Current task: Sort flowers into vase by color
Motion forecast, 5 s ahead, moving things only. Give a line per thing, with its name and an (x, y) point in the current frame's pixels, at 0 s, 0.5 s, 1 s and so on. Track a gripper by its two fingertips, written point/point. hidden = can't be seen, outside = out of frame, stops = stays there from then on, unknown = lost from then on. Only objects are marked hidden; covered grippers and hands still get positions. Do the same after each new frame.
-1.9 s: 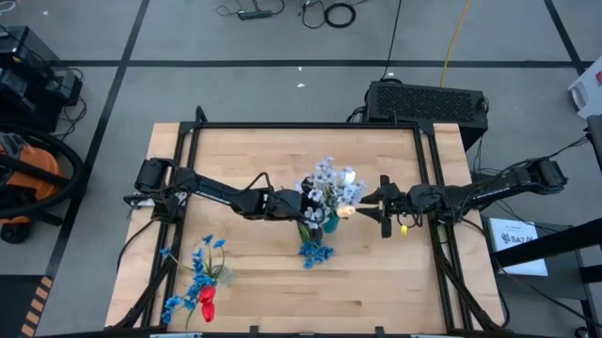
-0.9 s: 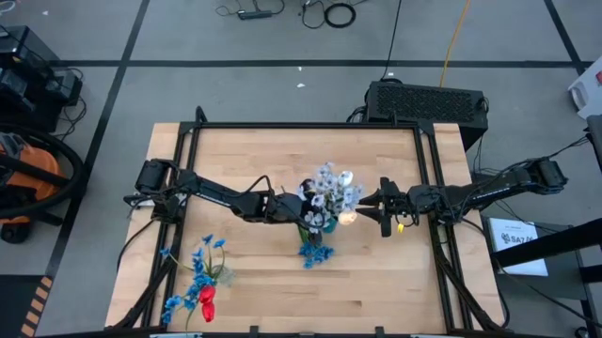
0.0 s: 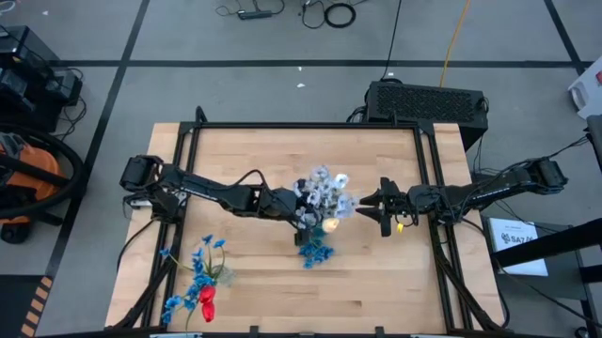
bright blue flower bunch: (311, 244) (311, 244) (311, 244) (311, 244) (311, 244) (311, 244) (311, 244) (311, 244) (311, 245) (309, 238) (288, 223)
robot's left gripper: (326, 208)/(326, 219) (322, 207)/(323, 217) (311, 207)/(311, 217) (292, 207)/(291, 217) (286, 206)/(282, 215) (279, 195)/(275, 204) (276, 199)/(271, 208) (290, 211)/(284, 217) (297, 213)/(290, 220) (281, 220)/(280, 221) (239, 207)/(239, 207)

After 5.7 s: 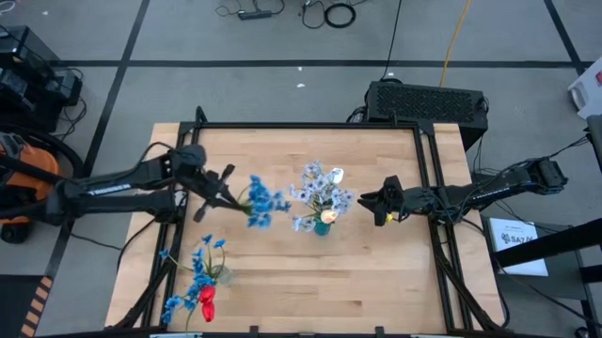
bright blue flower bunch: (259, 202) (243, 187) (243, 190) (234, 210) (204, 247) (189, 236) (188, 231) (192, 236) (196, 242) (200, 251) (203, 262)
robot's left gripper: (241, 207)/(241, 208) (238, 207)/(238, 208) (239, 208)/(239, 208) (233, 226)/(232, 227) (212, 254)/(211, 254) (202, 251)/(201, 252) (202, 249)/(201, 250) (209, 255)/(208, 255) (208, 260)/(208, 261) (211, 266)/(211, 266) (213, 272)/(212, 272)

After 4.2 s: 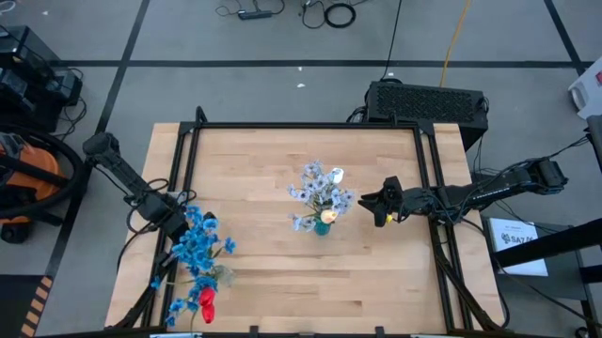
bright blue flower bunch: (198, 245) (201, 256) (204, 266) (209, 270) (206, 273) (208, 281) (209, 283) stops
robot's left gripper: (209, 261)/(208, 262) (211, 270)/(210, 271) (213, 274)/(212, 274) (214, 275)/(211, 277) (214, 273)/(208, 278) (212, 271)/(205, 277) (220, 252)/(216, 258) (235, 230)/(233, 238) (242, 201)/(241, 208) (241, 201)/(241, 203) (239, 196)/(239, 196)

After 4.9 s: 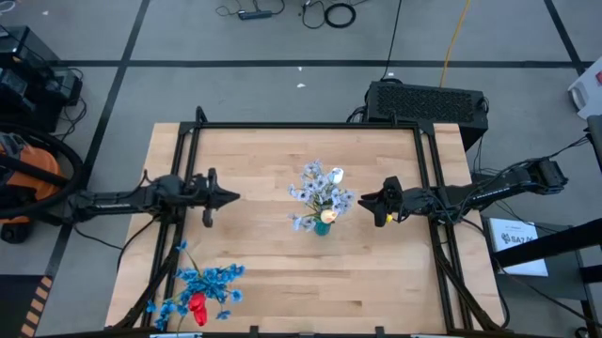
robot's right gripper: (358, 201)/(360, 197) (358, 201)/(360, 197) (357, 201)/(360, 196) (359, 206)/(359, 201) (363, 205)/(363, 205) (371, 192)/(371, 192) (376, 196)/(376, 196) stops

